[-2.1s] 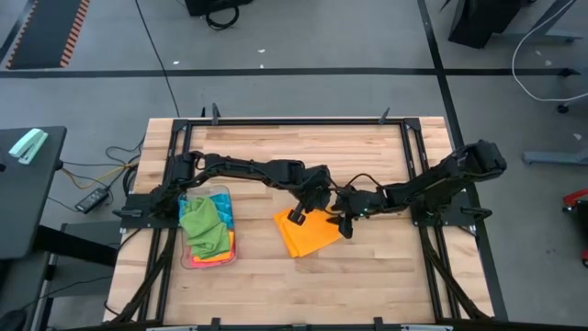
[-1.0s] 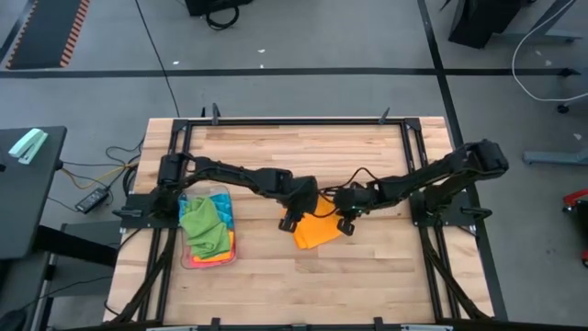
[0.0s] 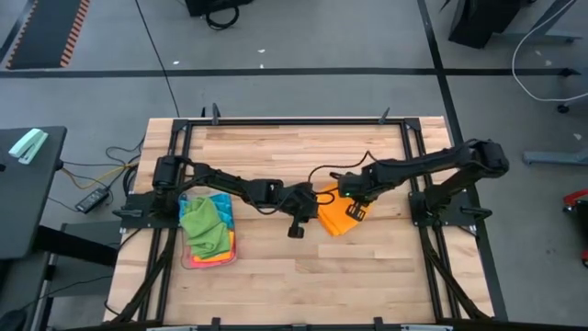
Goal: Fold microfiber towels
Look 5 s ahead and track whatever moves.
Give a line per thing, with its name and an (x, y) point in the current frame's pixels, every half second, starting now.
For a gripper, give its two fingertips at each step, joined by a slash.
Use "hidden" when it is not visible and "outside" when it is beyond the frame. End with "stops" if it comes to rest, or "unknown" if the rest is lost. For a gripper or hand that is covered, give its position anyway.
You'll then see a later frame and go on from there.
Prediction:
robot's left gripper: (317, 217)/(317, 219) (315, 217)/(315, 218) (305, 232)/(305, 233) (309, 225)/(309, 226) stops
robot's right gripper: (359, 198)/(359, 198) (344, 206)/(344, 205) (338, 210)/(339, 210) (332, 214)/(332, 213) (323, 221)/(323, 220) (319, 227)/(322, 221) (318, 231)/(321, 223) (322, 227)/(326, 219) (349, 209)/(354, 200) (329, 214)/(330, 204) (324, 216)/(323, 206)

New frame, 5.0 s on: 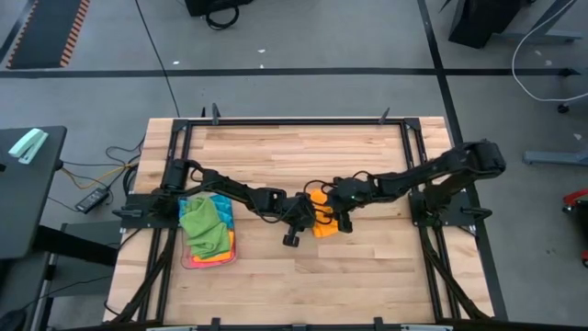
orange microfiber towel: (329, 212) (329, 212) (332, 211) (336, 211) stops
robot's left gripper: (309, 224)/(309, 224) (309, 223)/(309, 224) (309, 223)/(309, 224) (309, 224)/(309, 225) (309, 231)/(308, 232) (324, 230)/(323, 231) (321, 223)/(321, 224) (321, 223)/(320, 224) (321, 224)/(320, 225) (321, 225)/(320, 226) (319, 229)/(318, 230)
robot's right gripper: (324, 216)/(323, 206) (329, 215)/(329, 213) (341, 208)/(341, 207) (363, 213)/(364, 212) (362, 210)/(365, 206) (363, 212)/(367, 205) (334, 213)/(335, 203) (332, 211)/(333, 204) (339, 196)/(339, 196) (352, 190)/(352, 188) (357, 184)/(362, 176)

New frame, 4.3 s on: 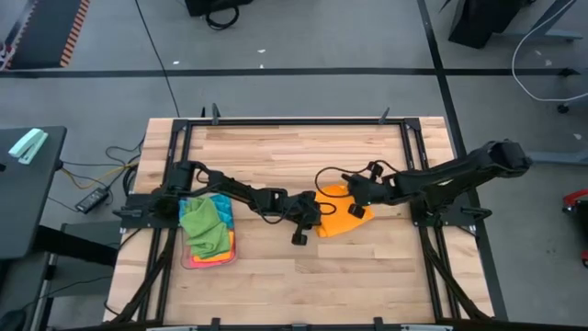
orange microfiber towel: (342, 210) (340, 210) (339, 211) (337, 211) (335, 211) (336, 211) (337, 211) (324, 220) (312, 237) (312, 245) (313, 250)
robot's left gripper: (321, 224)/(320, 225) (320, 227)/(320, 227) (317, 230)/(317, 231) (315, 231)/(314, 234) (315, 220)/(307, 230) (317, 210)/(310, 217) (317, 215)/(314, 218) (303, 225)/(303, 225) (285, 247)/(285, 248) (294, 253)/(294, 253) (307, 253)/(306, 253)
robot's right gripper: (350, 187)/(350, 187) (360, 184)/(363, 177) (344, 200)/(347, 190) (334, 219)/(336, 208) (337, 225)/(339, 213) (337, 223)/(340, 211) (336, 222)/(339, 211) (338, 224)/(340, 213) (327, 223)/(330, 213) (321, 231)/(323, 220) (318, 237)/(320, 226)

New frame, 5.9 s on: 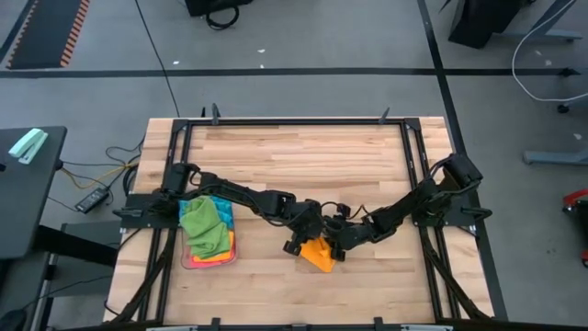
robot's left gripper: (316, 233)/(313, 239) (318, 228)/(313, 239) (315, 232)/(311, 242) (306, 234)/(303, 242) (306, 242)/(303, 248) (313, 245)/(310, 251) (308, 246)/(306, 252) (305, 248)/(302, 254) (293, 250)/(292, 255) (298, 253)/(296, 257) (314, 259)/(311, 269)
robot's right gripper: (321, 239)/(323, 228) (330, 234)/(332, 223) (337, 245)/(337, 233) (316, 257)/(316, 245) (331, 244)/(333, 233) (337, 245)/(340, 234) (338, 241)/(341, 230) (320, 239)/(321, 227) (321, 228)/(322, 217) (346, 237)/(345, 225) (354, 230)/(354, 218)

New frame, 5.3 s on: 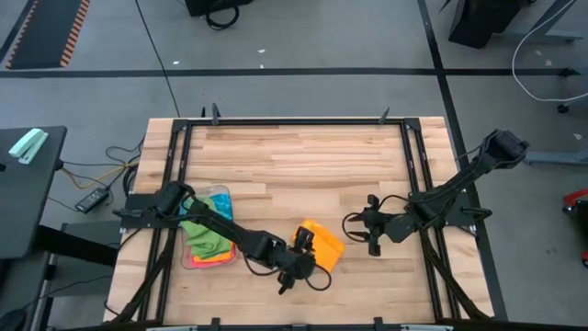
orange microfiber towel: (319, 246) (319, 246) (320, 245) (315, 239) (311, 236) (307, 235) (305, 237) (302, 240) stops
robot's left gripper: (315, 251)/(309, 265) (314, 247)/(307, 262) (313, 241)/(307, 253) (310, 238)/(308, 243) (300, 236)/(296, 240) (297, 245)/(291, 252) (293, 261)/(290, 267) (290, 265)/(287, 272) (292, 260)/(287, 275) (291, 258)/(288, 272) (296, 252)/(292, 270)
robot's right gripper: (348, 231)/(348, 220) (345, 233)/(346, 221) (345, 233)/(345, 221) (342, 242)/(342, 230) (321, 254)/(321, 241) (329, 243)/(330, 231) (334, 241)/(335, 230) (314, 267)/(314, 255) (317, 269)/(316, 257) (325, 257)/(325, 245) (323, 259)/(324, 247)

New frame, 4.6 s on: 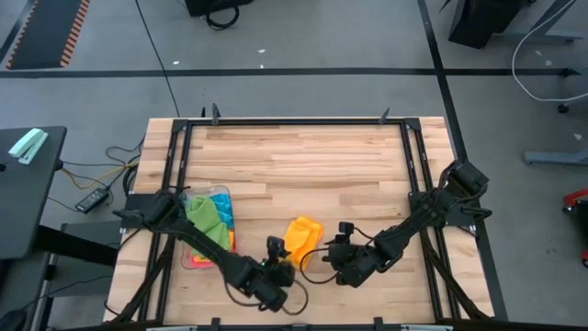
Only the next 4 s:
orange microfiber towel: (301, 242) (302, 242) (303, 246) (306, 256) (308, 261) (311, 259) (314, 258) (316, 260) (319, 261)
robot's left gripper: (290, 253)/(289, 267) (297, 252)/(293, 269) (297, 251)/(295, 261) (296, 270)/(296, 272) (301, 275)/(300, 278) (308, 262)/(307, 265) (311, 252)/(309, 255) (321, 247)/(318, 253) (325, 241)/(321, 250)
robot's right gripper: (325, 256)/(325, 244) (323, 260)/(323, 248) (320, 262)/(321, 249) (315, 251)/(317, 239) (314, 253)/(315, 241) (311, 262)/(312, 250) (316, 266)/(316, 254) (316, 266)/(316, 254) (318, 271)/(318, 259)

